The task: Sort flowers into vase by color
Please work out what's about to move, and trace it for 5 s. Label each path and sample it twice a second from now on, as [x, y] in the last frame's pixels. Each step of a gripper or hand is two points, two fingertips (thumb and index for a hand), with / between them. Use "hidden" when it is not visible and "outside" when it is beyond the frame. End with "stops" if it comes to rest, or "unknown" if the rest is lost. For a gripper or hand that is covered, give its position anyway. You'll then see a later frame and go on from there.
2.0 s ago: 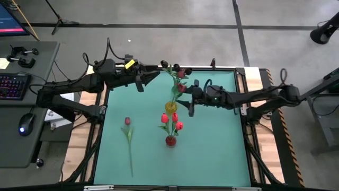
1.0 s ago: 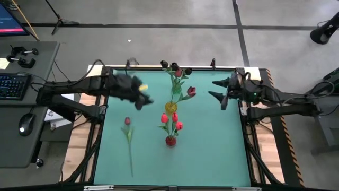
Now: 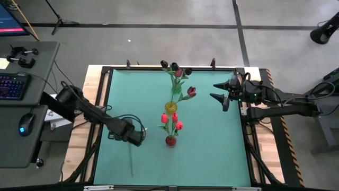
purple tulip with slender bud: [129, 141] [131, 141] [142, 122] [155, 97] [167, 79] [171, 85] [169, 95] [166, 93] [162, 92] stops
robot's left gripper: [124, 137]/[132, 138] [128, 137]/[132, 138] [133, 123]/[133, 123] [150, 77]/[150, 77] [169, 79]/[169, 79] [172, 84]/[172, 84] [168, 85]/[171, 89] [156, 84]/[160, 93] [138, 76]/[143, 83] [134, 73]/[139, 79] [139, 83]/[144, 88]
robot's right gripper: [210, 94]/[213, 86] [211, 95]/[214, 87] [210, 98]/[213, 90] [210, 96]/[212, 88] [210, 96]/[212, 88] [210, 96]/[212, 88] [210, 96]/[212, 88] [210, 95]/[212, 88] [210, 95]/[212, 88] [220, 102]/[220, 95] [223, 107]/[223, 100]

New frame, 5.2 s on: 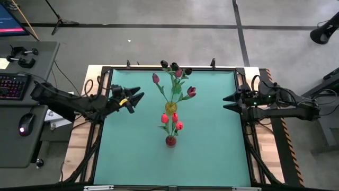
robot's left gripper: [141, 88]/[144, 93] [136, 96]/[137, 98] [138, 99]/[138, 99] stops
robot's right gripper: [223, 106]/[223, 100] [222, 105]/[223, 100] [223, 106]/[224, 103] [235, 108]/[235, 108] [229, 114]/[229, 114] [223, 115]/[223, 115] [217, 116]/[217, 116] [212, 111]/[212, 111] stops

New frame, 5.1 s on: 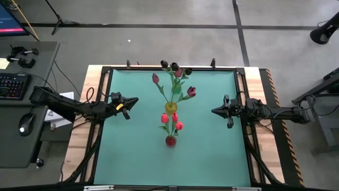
human hand: outside outside outside outside outside outside outside outside [4, 144]/[9, 141] [17, 126]/[25, 115] [15, 127]/[23, 117]
robot's left gripper: [138, 99]/[138, 99] [133, 95]/[133, 95] [120, 82]/[121, 82] [123, 84]/[123, 84] [133, 104]/[133, 105] stops

